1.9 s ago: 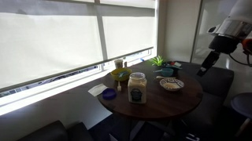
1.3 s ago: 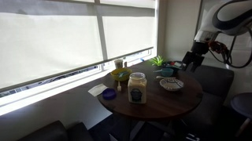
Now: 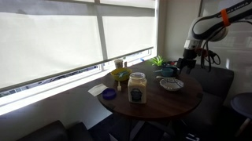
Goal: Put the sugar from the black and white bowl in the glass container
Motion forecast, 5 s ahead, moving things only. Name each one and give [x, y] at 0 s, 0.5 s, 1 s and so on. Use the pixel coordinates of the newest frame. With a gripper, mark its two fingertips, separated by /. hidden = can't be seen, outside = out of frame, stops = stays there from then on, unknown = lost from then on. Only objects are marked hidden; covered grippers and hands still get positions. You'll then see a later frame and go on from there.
black and white patterned bowl: [172, 84] [172, 84] [172, 84] [168, 80] [165, 77] [163, 75] [159, 66] [150, 60] [144, 56] [142, 55] [139, 57]
gripper: [188, 74]/[179, 74] [184, 79]/[177, 79] [179, 83]/[176, 83] [177, 83]/[176, 83] [171, 76]/[171, 76] [169, 73]/[169, 73] [166, 63]/[165, 63] [156, 56]/[155, 56] [151, 53]/[151, 53] [148, 51]/[148, 51] [145, 52]/[145, 52]

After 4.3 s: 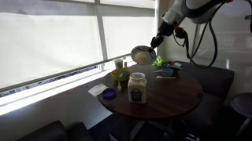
black and white patterned bowl: [143, 55] [140, 56] [137, 60] [135, 63] [133, 63] [134, 62] [135, 61] [135, 61] [134, 62] stops
gripper: [150, 52]/[149, 52] [146, 51]/[146, 51] [143, 55]/[143, 55] [140, 57]/[140, 57] [138, 56]/[138, 56] [137, 54]/[137, 54] [140, 52]/[140, 52] [140, 52]/[140, 52] [139, 53]/[139, 53] stops

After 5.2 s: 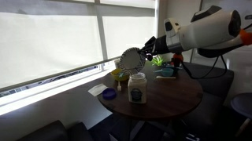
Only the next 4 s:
black and white patterned bowl: [133, 61] [132, 60] [132, 56] [139, 51] [146, 57] [151, 68] [154, 68] [161, 69] [161, 76]
gripper: [138, 53]/[138, 53] [138, 51]/[138, 51] [138, 50]/[138, 50] [146, 41]/[145, 41] [154, 63]/[154, 63] [158, 66]/[158, 66] [162, 66]/[161, 66] [169, 66]/[169, 66] [168, 76]/[168, 76]

